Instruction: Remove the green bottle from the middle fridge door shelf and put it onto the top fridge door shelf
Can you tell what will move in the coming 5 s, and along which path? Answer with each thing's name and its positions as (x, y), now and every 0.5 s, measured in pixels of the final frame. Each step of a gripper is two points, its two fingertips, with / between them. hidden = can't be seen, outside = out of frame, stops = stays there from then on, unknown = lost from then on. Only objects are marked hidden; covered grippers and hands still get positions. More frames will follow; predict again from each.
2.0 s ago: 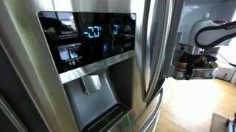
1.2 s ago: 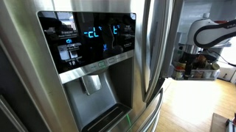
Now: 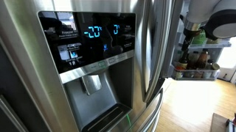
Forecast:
green bottle: (201, 31) (201, 31) (201, 31) (201, 31) (201, 31) (201, 31) (201, 31) (199, 30) (196, 27) (193, 24) (194, 19)
gripper: (189, 40)/(184, 50) (190, 34)/(184, 46) (192, 26)/(181, 37) (195, 27)/(183, 36) (194, 23)/(182, 33) (207, 15)/(192, 24) (213, 16)/(197, 23) (210, 19)/(196, 25) (203, 17)/(193, 23) (195, 11)/(187, 19) (192, 9)/(186, 19)

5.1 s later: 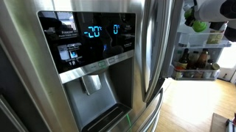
green bottle: (194, 19) (208, 8) (221, 4) hidden hidden hidden hidden hidden hidden hidden hidden
gripper: (193, 8)/(187, 18) outside/(199, 9) outside/(213, 6) outside outside outside outside outside outside outside outside

